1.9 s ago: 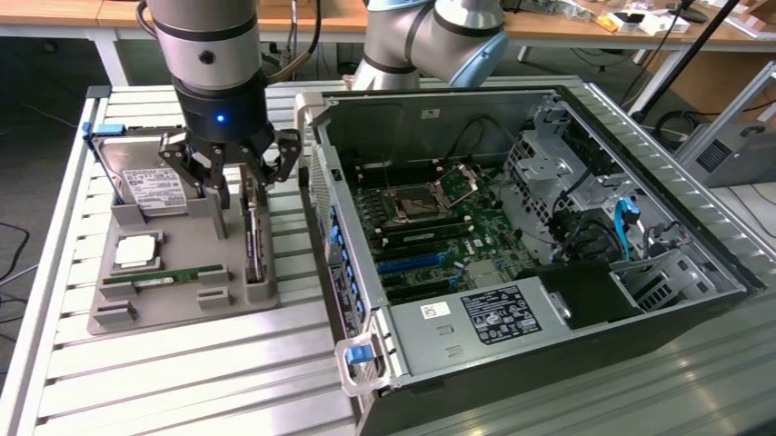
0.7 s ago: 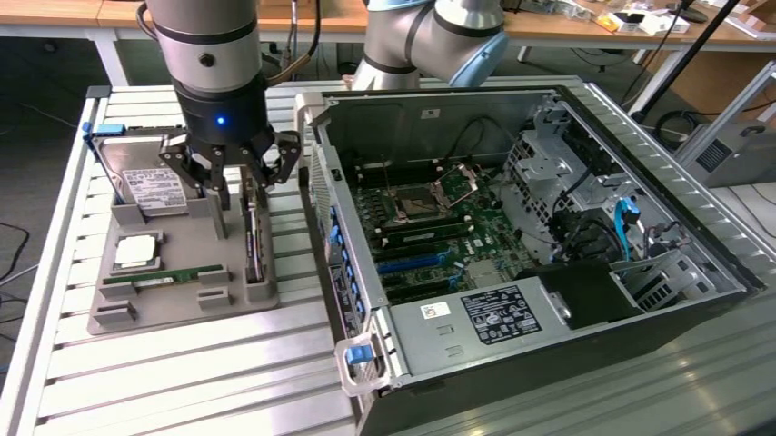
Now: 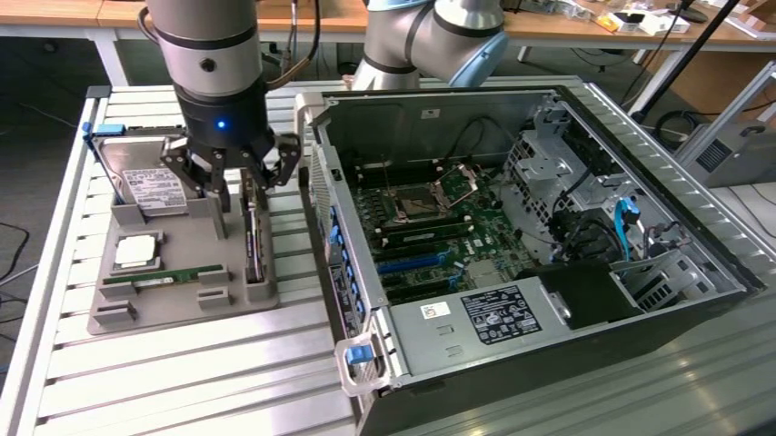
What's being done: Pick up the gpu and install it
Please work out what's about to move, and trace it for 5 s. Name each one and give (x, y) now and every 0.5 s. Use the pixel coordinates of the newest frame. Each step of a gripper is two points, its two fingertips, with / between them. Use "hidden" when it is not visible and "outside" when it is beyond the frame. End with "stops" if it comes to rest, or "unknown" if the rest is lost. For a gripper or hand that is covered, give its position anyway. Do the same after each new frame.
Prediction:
gripper: (263, 200)/(229, 202) (263, 203)/(230, 206) (265, 207)/(232, 210) (266, 211)/(234, 213) (266, 211)/(235, 213) (267, 215)/(236, 218) (267, 219)/(236, 222) (266, 220)/(238, 222) (259, 221)/(245, 222) stops

